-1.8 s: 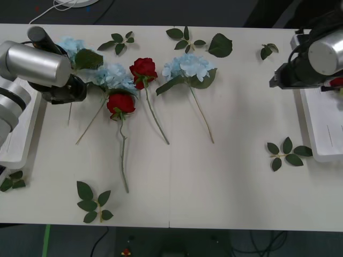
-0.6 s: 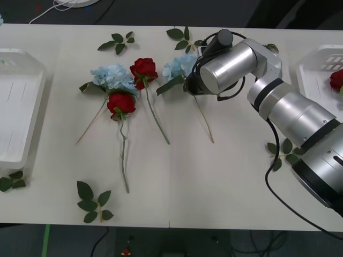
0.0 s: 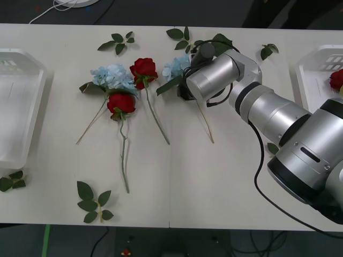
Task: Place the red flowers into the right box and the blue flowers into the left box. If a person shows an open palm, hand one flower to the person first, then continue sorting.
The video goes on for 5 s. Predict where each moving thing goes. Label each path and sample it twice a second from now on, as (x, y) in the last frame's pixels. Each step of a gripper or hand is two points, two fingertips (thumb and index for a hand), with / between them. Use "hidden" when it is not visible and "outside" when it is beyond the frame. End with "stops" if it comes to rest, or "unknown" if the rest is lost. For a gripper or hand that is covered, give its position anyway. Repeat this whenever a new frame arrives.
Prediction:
blue hydrangea flower: (189, 93) (188, 94) (187, 95) (186, 91) (183, 78) (195, 63) (225, 33) (262, 34) (293, 35) (298, 33) (298, 31)
human hand: outside outside (306, 25)/(287, 54) (339, 39)/(310, 69) (337, 39)/(307, 68) (334, 40)/(305, 67) (318, 41)/(289, 67) (314, 39)/(291, 65) (309, 38)/(293, 61) (304, 42)/(299, 50) (303, 38)/(298, 47)
robot's left gripper: outside outside outside outside (46, 91)/(18, 77) (93, 110)/(73, 92) (102, 125)/(85, 110) (106, 127)/(93, 113) stops
robot's right gripper: (180, 93)/(205, 90) (185, 95)/(195, 94) (191, 94)/(191, 94) (188, 92)/(189, 92) (186, 78)/(186, 78) (194, 61)/(194, 61) (227, 27)/(227, 27) outside outside outside outside

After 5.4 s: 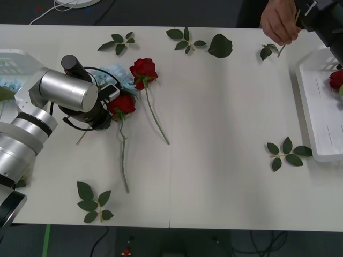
blue hydrangea flower: (107, 99) (107, 100) (108, 101) (109, 101) (112, 102) (100, 93) (66, 65) (23, 28) hidden hidden hidden
red rose: (122, 139) (122, 139) (122, 140) (123, 141) (125, 144) stops
robot's left gripper: (108, 125)/(94, 111) (108, 125)/(94, 111) (107, 124)/(96, 112) (103, 118)/(103, 118) (104, 118)/(104, 118) (96, 113)/(96, 113) (65, 84)/(65, 84) (8, 48)/(8, 48) outside outside outside
robot's right gripper: outside outside (270, 11)/(303, 3) (238, 57)/(266, 52) (252, 90)/(270, 72) (278, 99)/(287, 74) (279, 110)/(284, 78) (277, 107)/(282, 74) (277, 105)/(281, 73) (275, 102)/(281, 70) (275, 102)/(281, 70)

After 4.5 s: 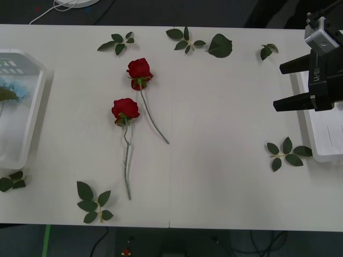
robot's left gripper: outside outside outside outside (15, 78)/outside (83, 86)/(53, 88) (98, 91)/(68, 96) (99, 105)/(69, 110) (105, 135)/(76, 137) (128, 146)/(100, 142) (132, 152)/(107, 147)

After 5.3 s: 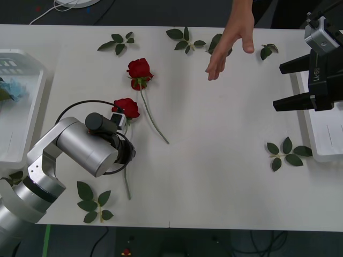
red rose: (126, 145) (125, 145) (123, 144) (122, 143) (108, 142) (105, 119) (104, 67) (117, 29) (150, 22) (176, 31) (201, 39)
human hand: (250, 52)/(207, 72) (245, 48)/(202, 68) (244, 49)/(202, 69) (244, 49)/(202, 69) (247, 50)/(204, 70) (240, 43)/(200, 62) (236, 41)/(197, 59) (235, 41)/(195, 59) (236, 43)/(197, 61) (237, 42)/(199, 61) (237, 41)/(200, 62)
robot's left gripper: (133, 153)/(108, 148) (130, 155)/(112, 151) (123, 153)/(122, 153) (121, 151)/(121, 151) (109, 148)/(108, 148) (106, 127)/(106, 127) (101, 63)/(101, 63) (127, 25)/(126, 25) outside (177, 9)/(176, 8) (214, 36)/(214, 36)
robot's right gripper: (275, 102)/(281, 70) (275, 102)/(281, 70) (275, 102)/(281, 70) (275, 102)/(281, 70) (275, 102)/(281, 70) (275, 102)/(281, 70) (275, 102)/(281, 70) (275, 102)/(281, 70) (275, 105)/(280, 73) (266, 83)/(276, 51) (263, 73)/(269, 44)

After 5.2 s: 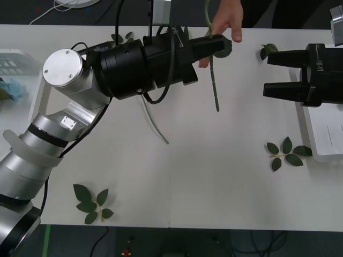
red rose: (212, 43) (218, 41) (232, 47) (236, 49) (236, 49) (237, 50) (247, 39) (257, 28) (263, 19) (259, 14) (258, 14)
human hand: (237, 41)/(200, 62) (237, 40)/(201, 60) (237, 40)/(202, 58) (236, 40)/(201, 58) (237, 41)/(202, 59) (237, 42)/(203, 59) (240, 42)/(206, 58) (243, 42)/(210, 58) (256, 43)/(244, 50) (259, 33)/(262, 51) (258, 31)/(258, 43)
robot's left gripper: (223, 39)/(223, 39) (226, 35)/(226, 35) (250, 45)/(249, 45) (248, 48)/(247, 47) (248, 46)/(247, 45) (254, 50)/(243, 41) (260, 53)/(239, 37) (260, 48)/(240, 34) stops
robot's right gripper: (264, 85)/(268, 58) (255, 90)/(260, 67) (229, 72)/(233, 54) (226, 76)/(228, 58) (227, 71)/(227, 63) (228, 65)/(228, 65) (236, 61)/(236, 61) (249, 31)/(249, 31) (259, 9)/(259, 9) outside outside

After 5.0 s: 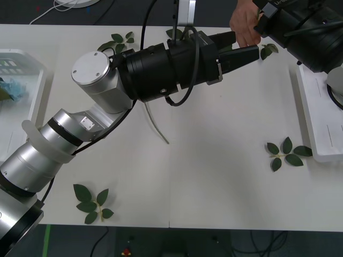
human hand: (258, 31)/(258, 43) (254, 26)/(251, 42) outside outside outside outside outside outside outside (247, 17)/(218, 65) (250, 49)/(218, 91)
robot's left gripper: (257, 48)/(237, 35) (257, 48)/(237, 35) (255, 46)/(239, 35) (233, 44)/(221, 19) (168, 49)/(152, 46) (166, 70)/(145, 84) (158, 84)/(135, 100) (142, 91)/(119, 105) (151, 94)/(126, 104) (160, 105)/(135, 114) (161, 107)/(137, 114)
robot's right gripper: outside outside outside (246, 13)/(267, 2) (275, 55)/(281, 38) (300, 76)/(291, 60) (313, 92)/(297, 72) (319, 93)/(302, 72) stops

